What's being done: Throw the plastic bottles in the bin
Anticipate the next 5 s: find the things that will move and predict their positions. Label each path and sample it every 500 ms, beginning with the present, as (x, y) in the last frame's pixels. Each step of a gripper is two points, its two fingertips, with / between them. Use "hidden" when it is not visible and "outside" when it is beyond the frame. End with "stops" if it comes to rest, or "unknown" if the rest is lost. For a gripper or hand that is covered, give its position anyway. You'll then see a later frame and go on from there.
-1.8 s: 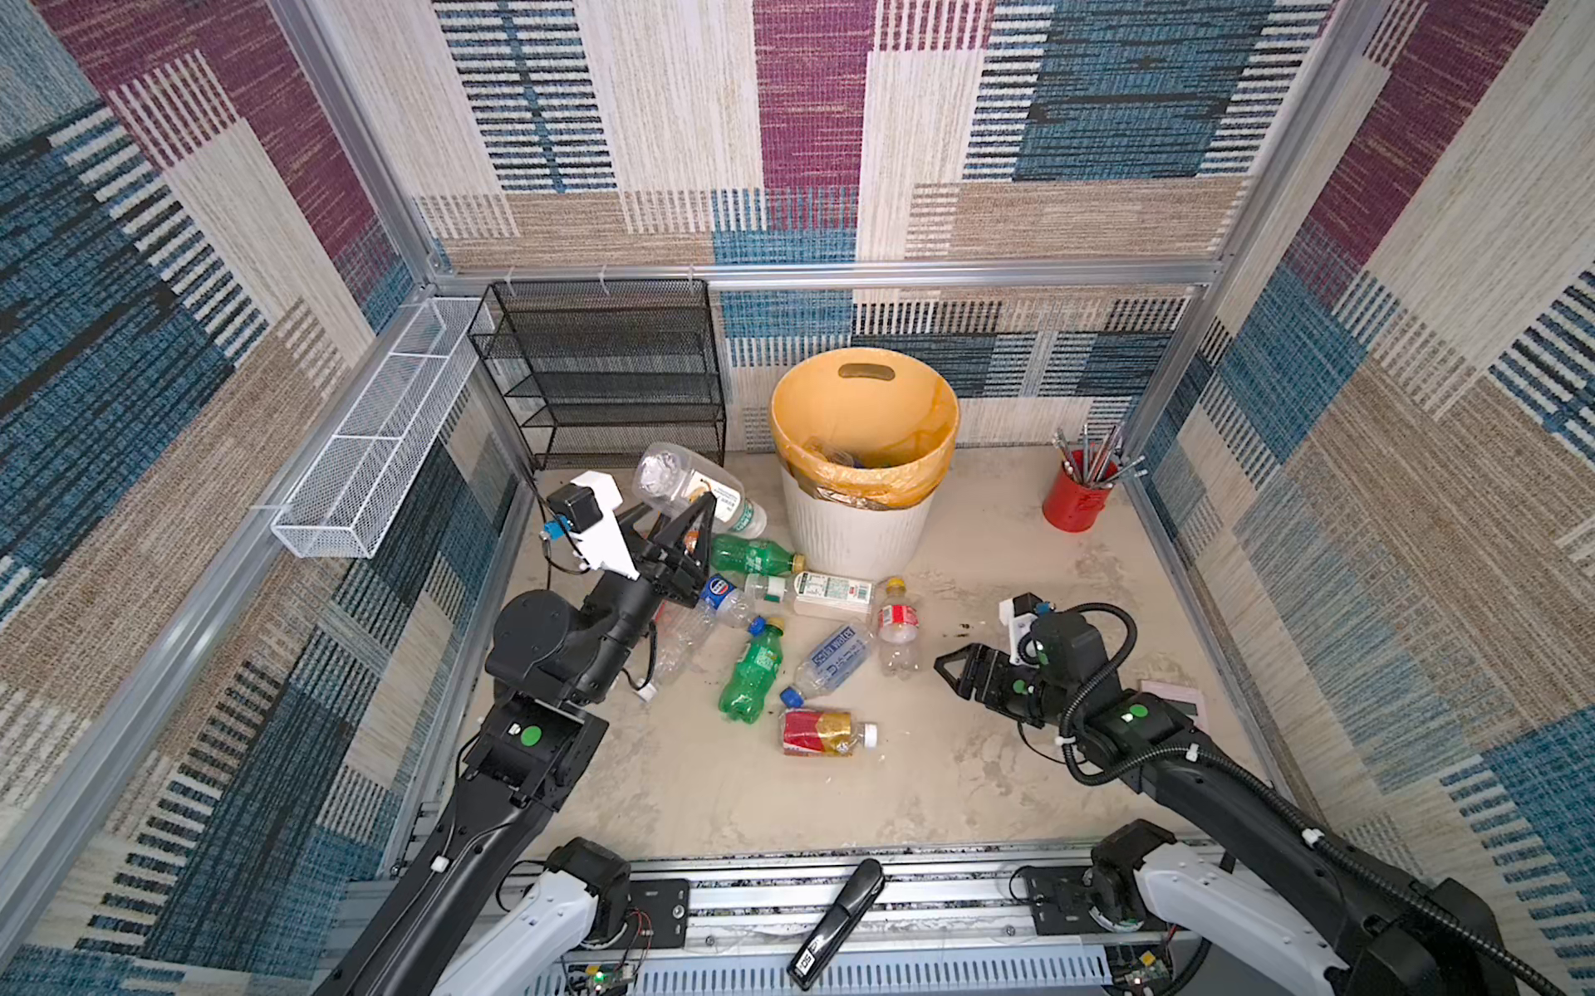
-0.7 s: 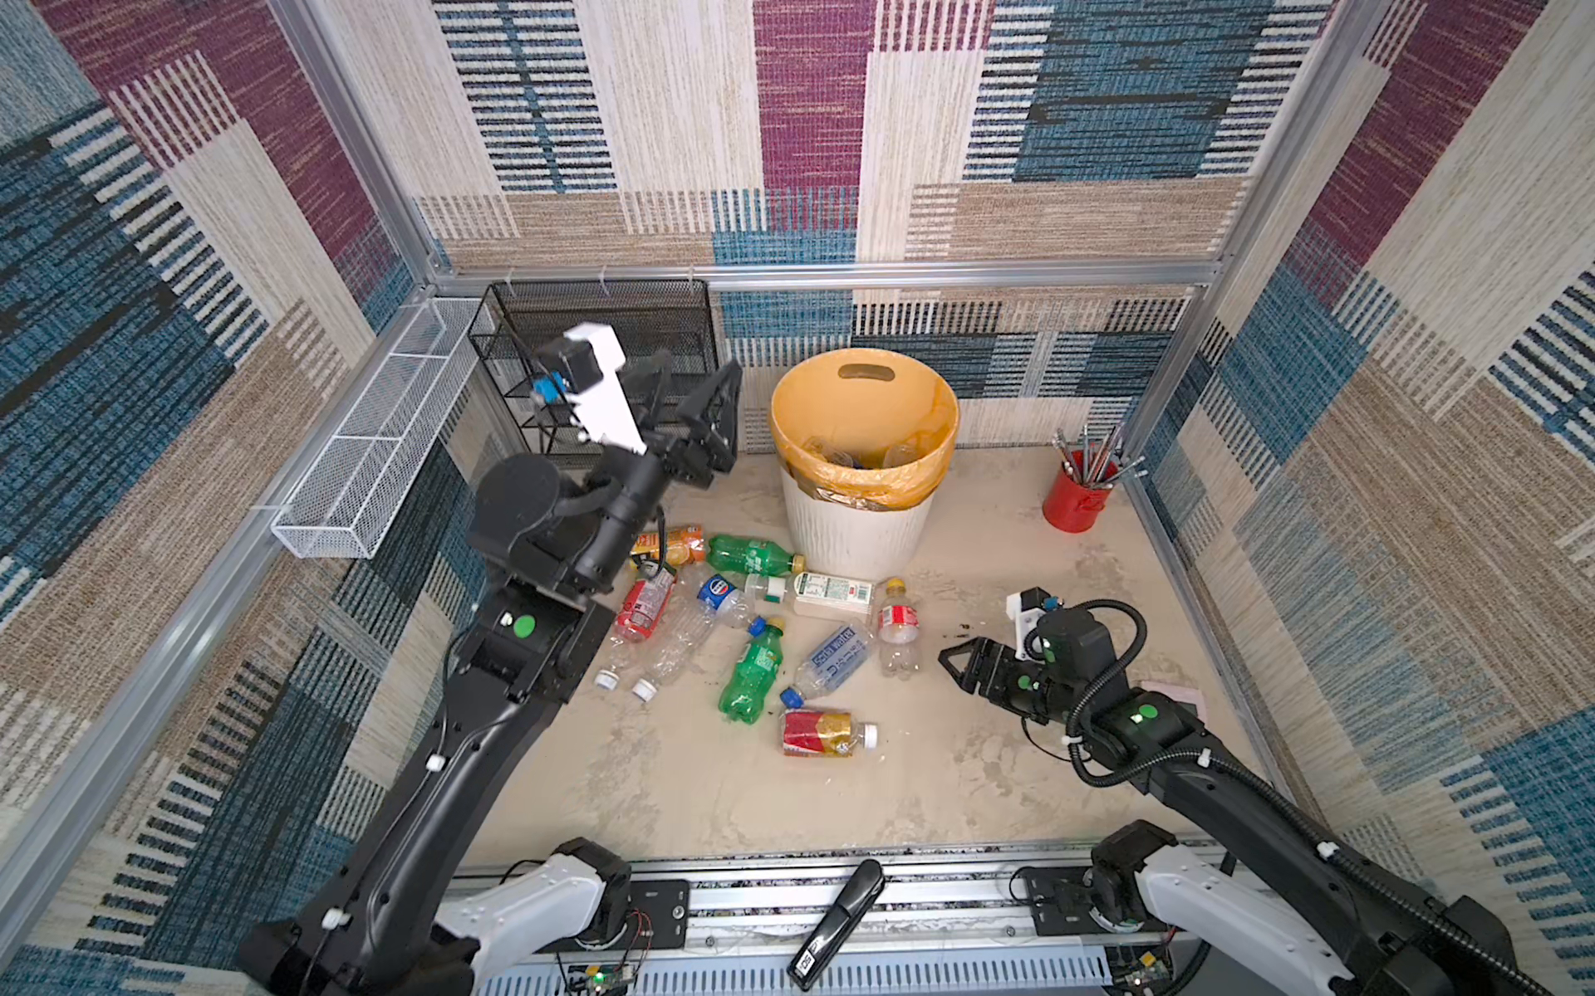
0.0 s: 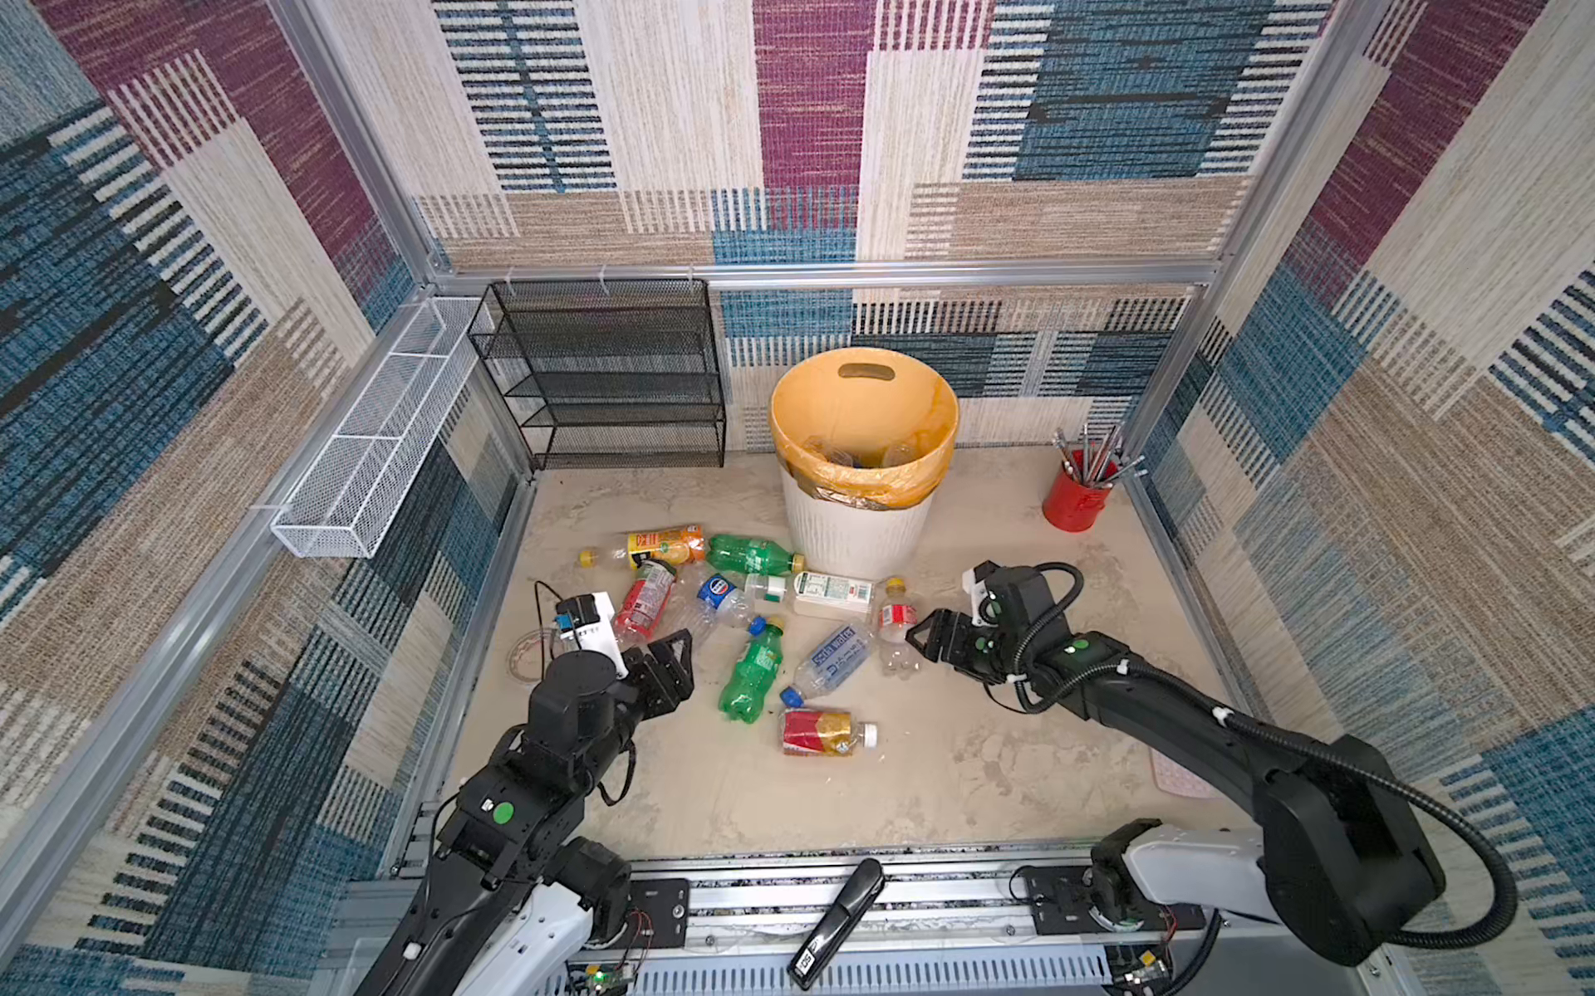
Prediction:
clear bottle with red label and yellow cap: (897, 627) (897, 627) (897, 627) (899, 627) (910, 635) (951, 631) (1023, 534) (900, 461) hidden hidden hidden
left gripper: (668, 640)/(688, 632) (663, 650)/(683, 645) (663, 650)/(683, 645) (661, 648)/(681, 643) (661, 647)/(681, 642) (667, 643)/(687, 638) (674, 634)/(696, 629) (669, 621)/(694, 612) (678, 623)/(701, 618) (693, 630)/(715, 638) (735, 632)/(743, 672)
right gripper: (907, 635)/(927, 655) (885, 613)/(905, 630) (880, 610)/(905, 625) (880, 608)/(912, 621) (891, 614)/(925, 626) (938, 607)/(964, 638) (1021, 515)/(1048, 530) (1023, 316)/(1073, 324) (987, 481)/(1032, 484) (957, 675)/(977, 705) (950, 687)/(974, 715)

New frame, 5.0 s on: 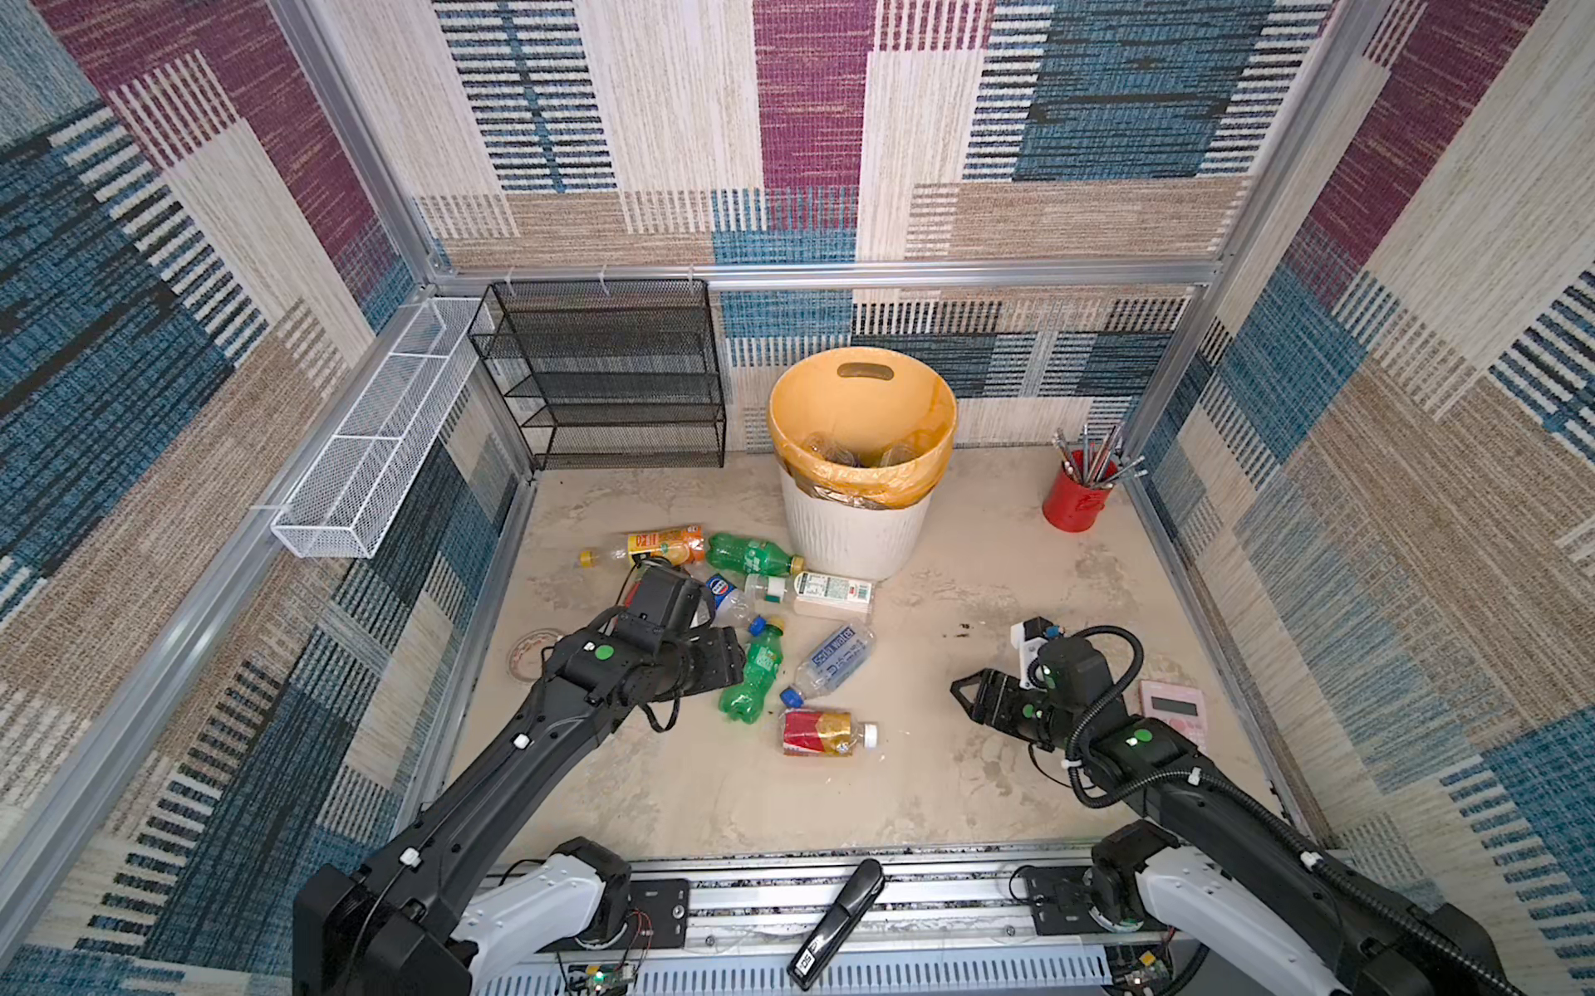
green bottle with yellow cap: (753, 670) (753, 670) (753, 670) (753, 670) (753, 670) (754, 670) (756, 669) (752, 667) (730, 619) (708, 563) (785, 361)
left gripper: (735, 632)/(743, 672) (757, 631)/(759, 672) (778, 630)/(774, 672) (766, 640)/(783, 674) (748, 647)/(785, 671) (741, 650)/(782, 672) (741, 651)/(780, 673) (743, 654)/(778, 675) (718, 619)/(754, 622) (690, 578)/(728, 558) (765, 364)/(815, 346)

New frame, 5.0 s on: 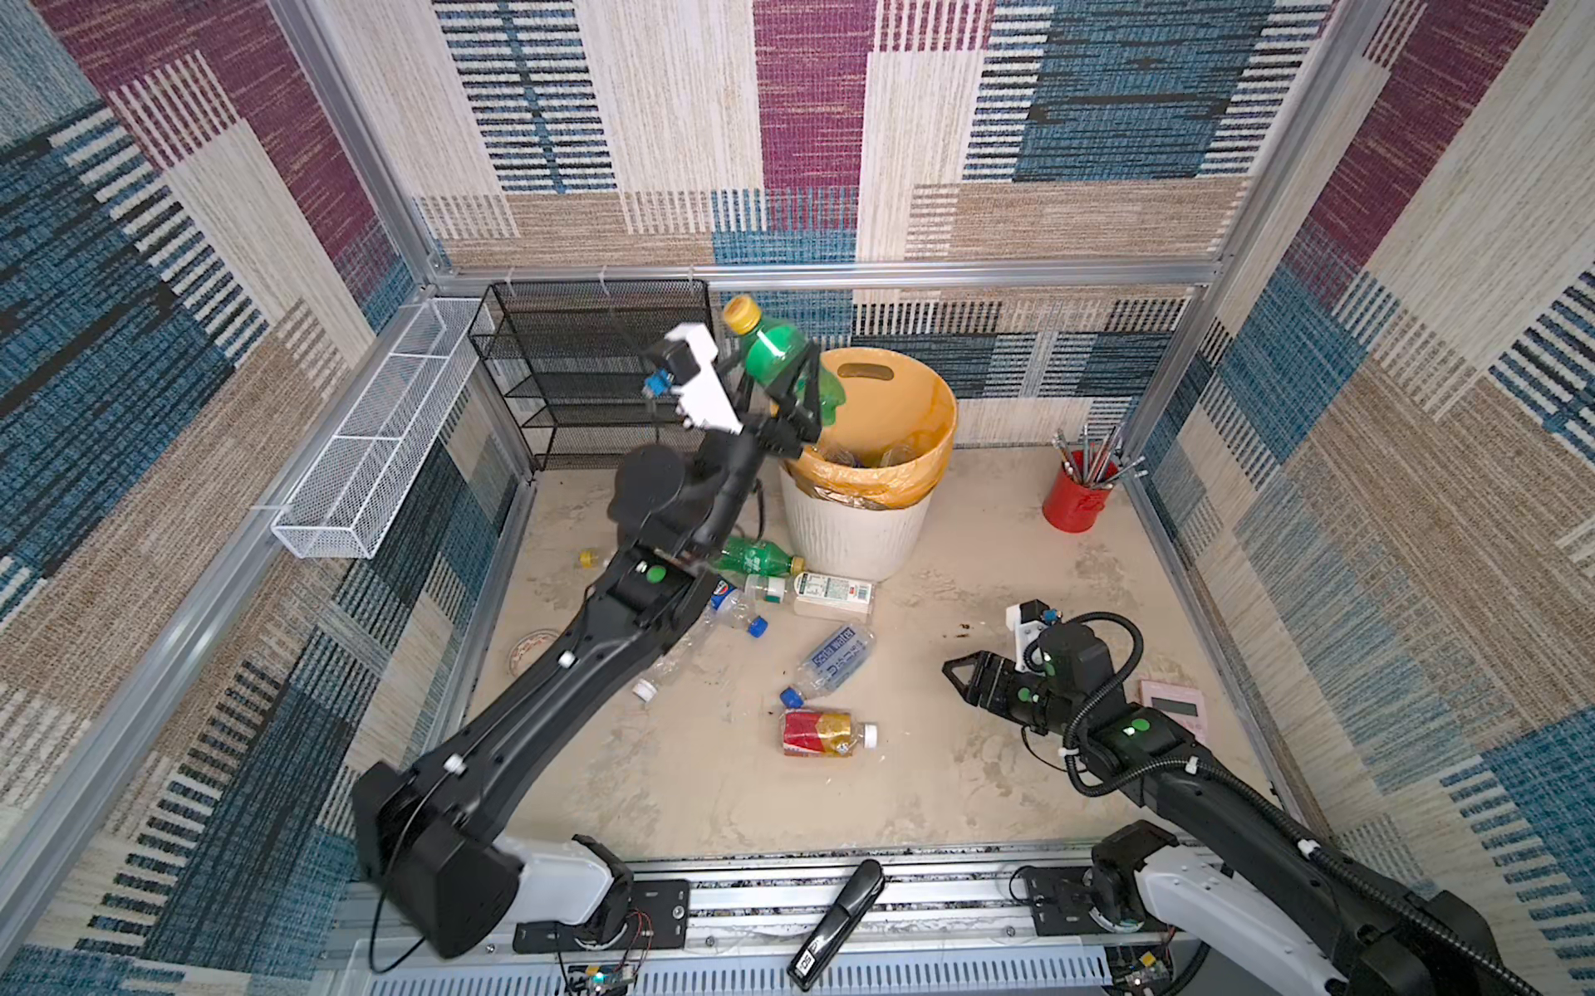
bottle with red and gold label: (825, 732) (825, 732) (825, 732) (825, 732) (825, 732) (825, 732) (825, 732) (827, 744) (829, 747) (874, 703) (907, 670)
left gripper: (765, 364)/(815, 346) (696, 394)/(760, 387) (665, 540)/(708, 533) (684, 639)/(704, 657) (700, 648)/(720, 680) stops
right gripper: (942, 665)/(967, 697) (944, 667)/(969, 699) (939, 673)/(964, 703) (900, 686)/(928, 714) (854, 706)/(886, 732) (819, 725)/(854, 750) (803, 732)/(839, 757) (810, 734)/(831, 767) (822, 733)/(830, 769) (861, 692)/(884, 732) (898, 638)/(936, 674)

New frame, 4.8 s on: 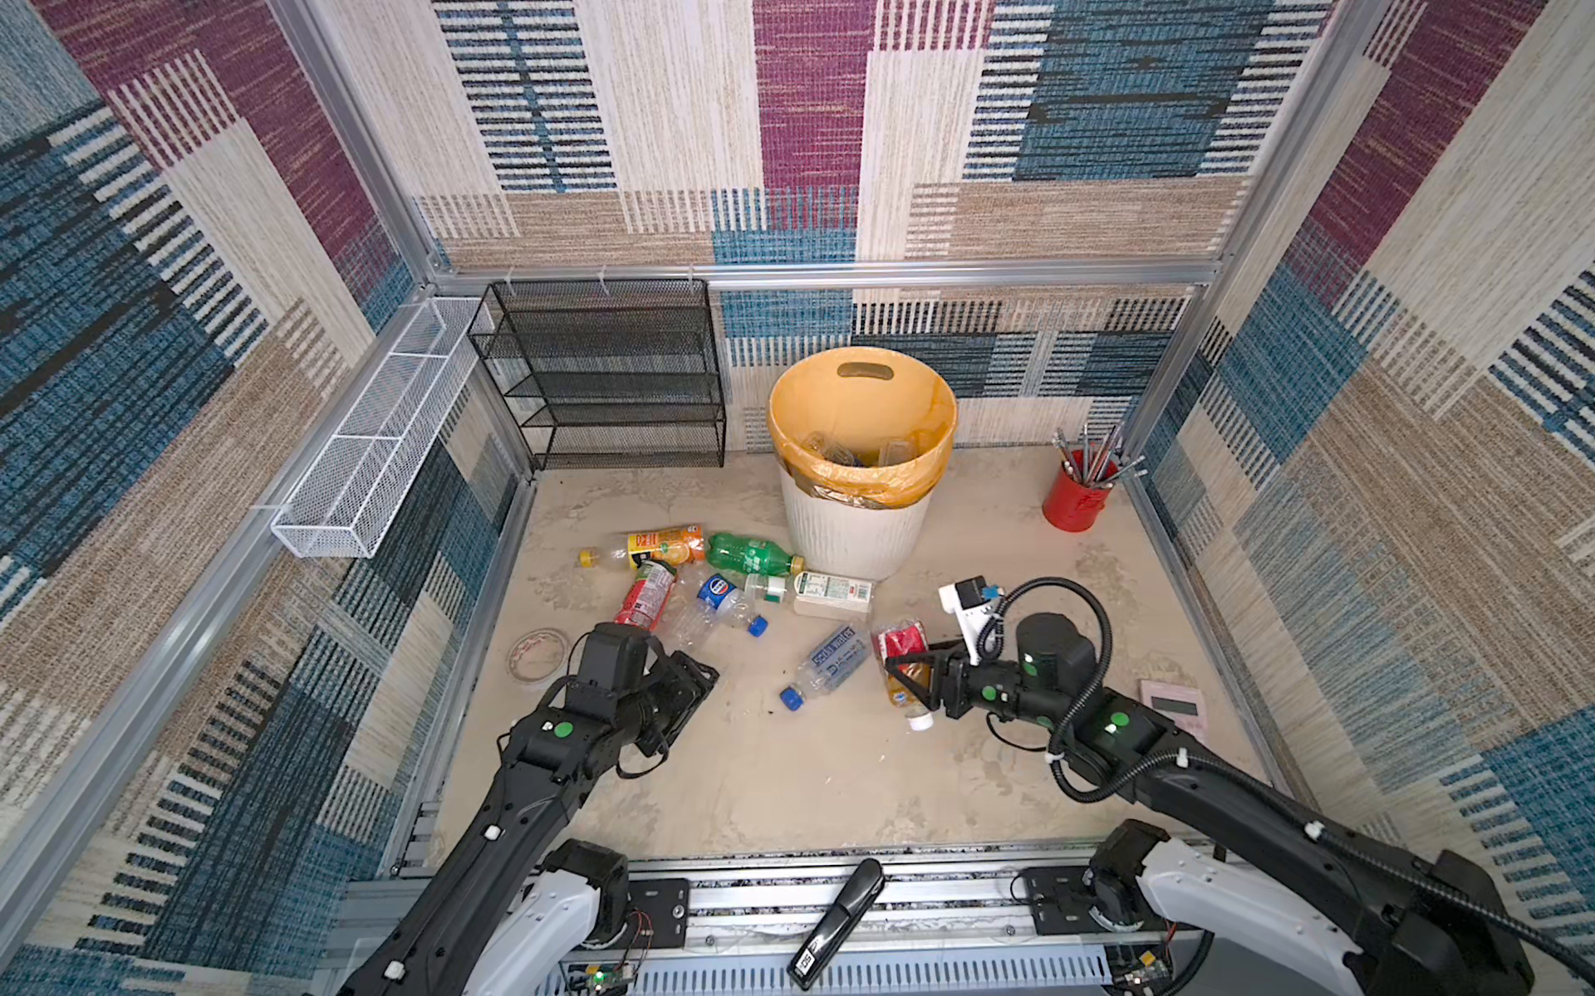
left gripper: (690, 655)/(718, 675) (689, 649)/(719, 668) (689, 642)/(720, 661) (685, 635)/(717, 653) (671, 622)/(703, 644) (662, 601)/(680, 637) (670, 602)/(675, 648) (673, 614)/(683, 654) (660, 634)/(698, 652) stops
right gripper: (887, 662)/(925, 705) (914, 601)/(953, 629) (941, 540)/(982, 553) (958, 518)/(999, 524) (938, 657)/(970, 679) (933, 685)/(963, 712) stops

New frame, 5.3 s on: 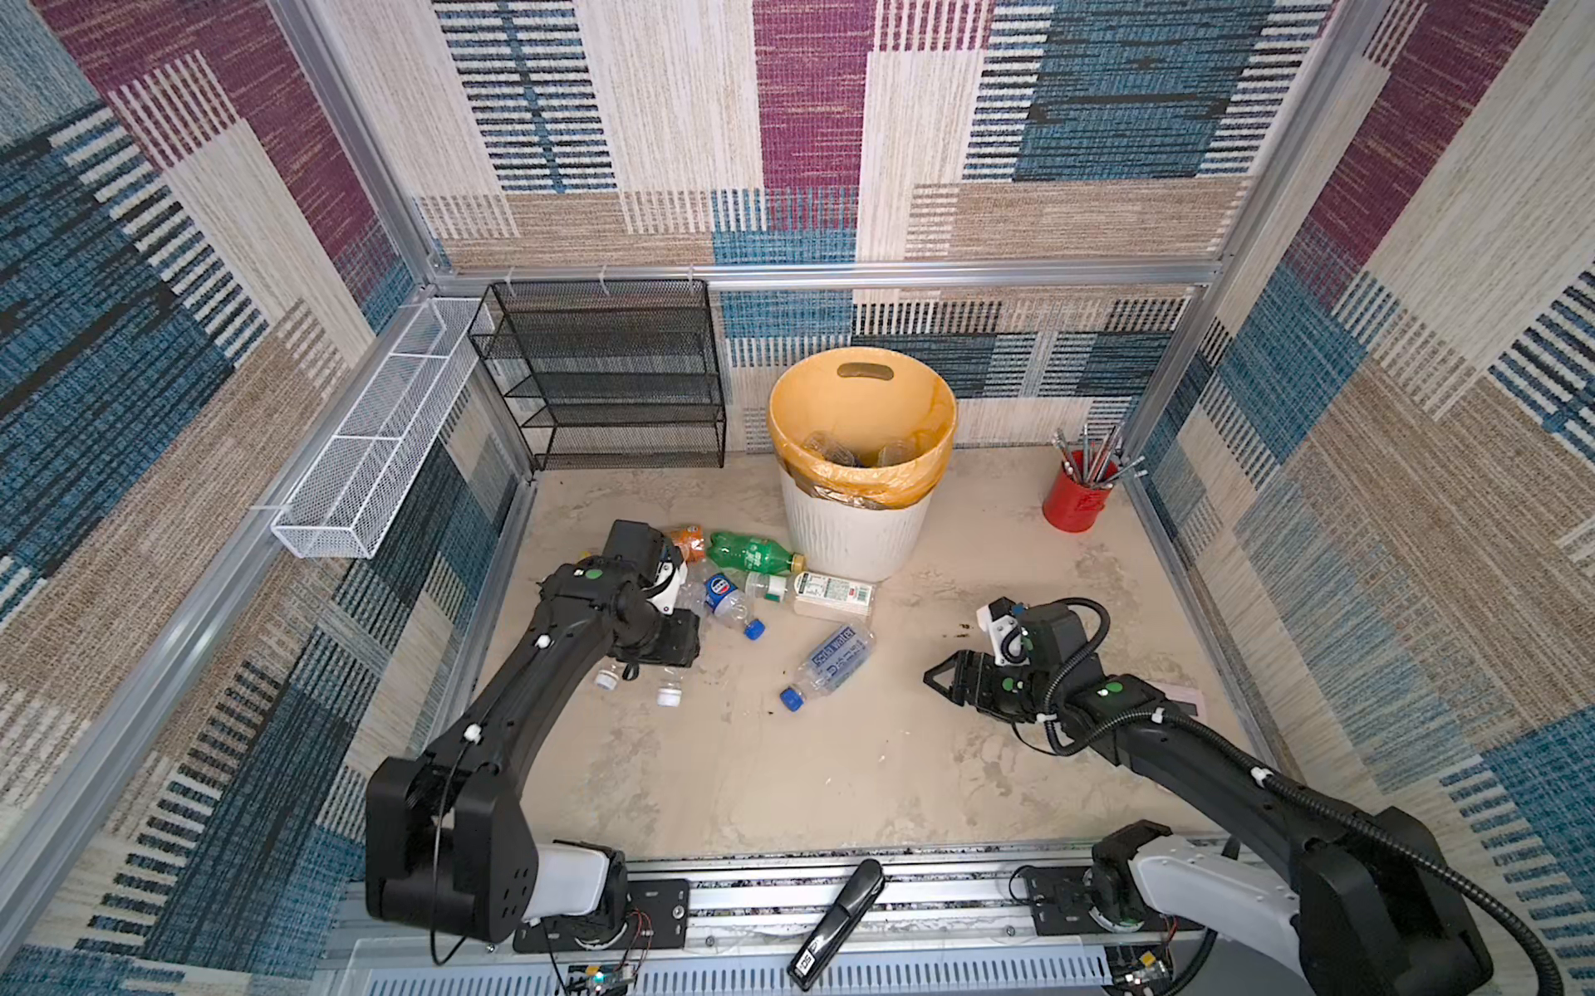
clear bottle with white cap: (675, 642) (709, 601) (788, 419) (838, 404) (855, 456) stops
left gripper: (663, 637)/(695, 652) (698, 585)/(731, 599) (766, 370)/(802, 377) (756, 319)/(790, 318) (704, 472)/(734, 464) (674, 607)/(702, 601) (674, 640)/(704, 640) (685, 661)/(719, 667) (679, 677)/(714, 682) (668, 694)/(703, 697) (664, 699)/(699, 701)
right gripper: (922, 675)/(954, 702) (918, 673)/(952, 698) (921, 667)/(954, 694) (927, 675)/(958, 703) (928, 682)/(959, 708) (896, 666)/(929, 693) (854, 650)/(886, 678) (817, 640)/(852, 671) (808, 644)/(846, 676) stops

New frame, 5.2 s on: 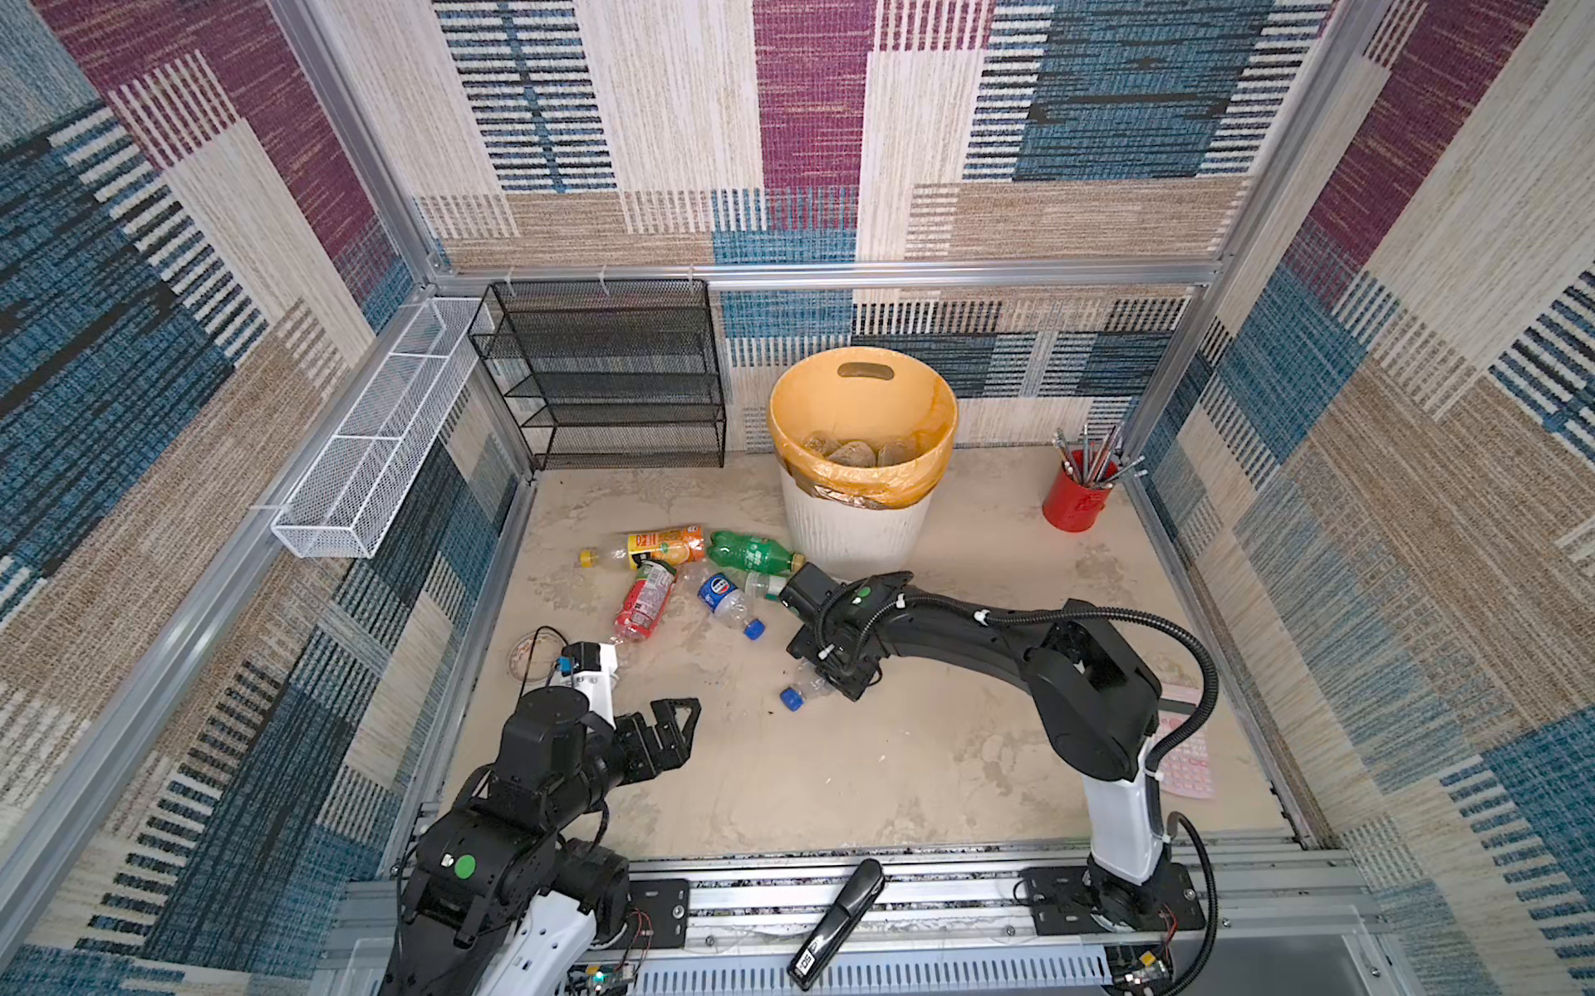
clear bottle with blue cap: (827, 662) (852, 672) (900, 660) (979, 600) (907, 314) (835, 418) stops
left gripper: (663, 700)/(698, 702) (665, 700)/(703, 702) (663, 685)/(695, 692) (648, 670)/(678, 677) (653, 635)/(683, 642) (645, 635)/(675, 637) (644, 600)/(672, 619) (643, 565)/(669, 601) (637, 573)/(666, 603) (630, 591)/(664, 610) (626, 605)/(660, 620)
right gripper: (807, 650)/(842, 680) (830, 662)/(865, 690) (882, 660)/(915, 690) (960, 608)/(987, 647) (940, 301)/(960, 361) (952, 543)/(977, 588) (942, 601)/(970, 636) (932, 658)/(963, 685) stops

